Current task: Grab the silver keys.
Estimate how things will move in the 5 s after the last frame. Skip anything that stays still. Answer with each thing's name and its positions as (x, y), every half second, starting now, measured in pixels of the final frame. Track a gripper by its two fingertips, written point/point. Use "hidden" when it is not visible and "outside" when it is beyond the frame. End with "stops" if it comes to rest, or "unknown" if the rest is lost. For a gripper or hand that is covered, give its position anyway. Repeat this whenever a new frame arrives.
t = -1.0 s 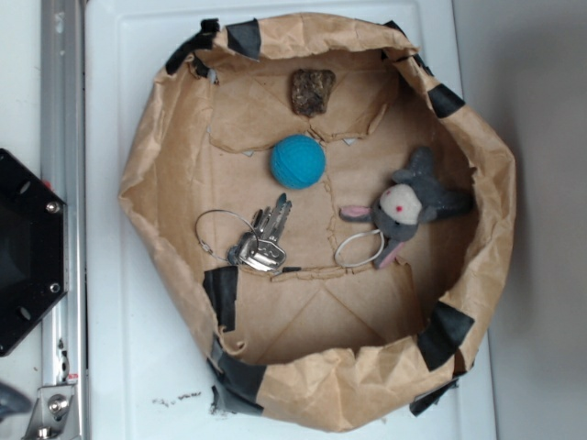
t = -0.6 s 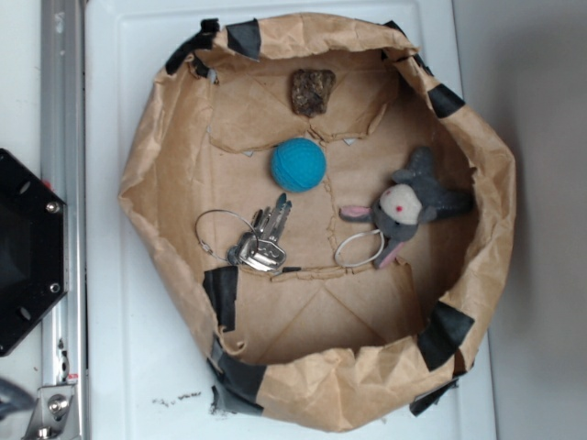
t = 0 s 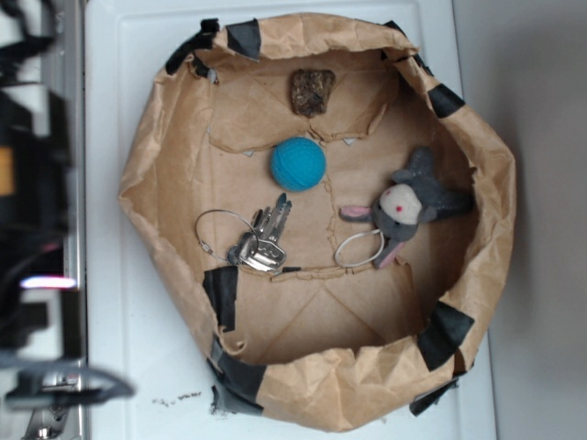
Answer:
robot's right gripper: (57, 156)/(61, 297) (177, 177)/(160, 295) (221, 179)/(204, 290) (290, 175)/(276, 270) (317, 157)/(294, 241) (286, 170)/(256, 244) (286, 182)/(257, 252) (273, 189)/(241, 258) (250, 200)/(211, 266) (257, 211)/(231, 259) (250, 225)/(239, 245)

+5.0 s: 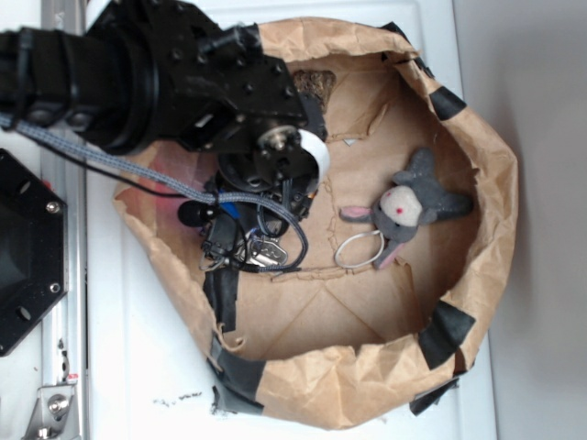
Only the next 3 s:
robot's right gripper: (250, 225)/(239, 245) (242, 228)/(232, 246) (256, 221)/(248, 240) (241, 200)/(238, 228) (275, 220)/(277, 249) (286, 241)/(288, 268) (279, 250)/(279, 278)

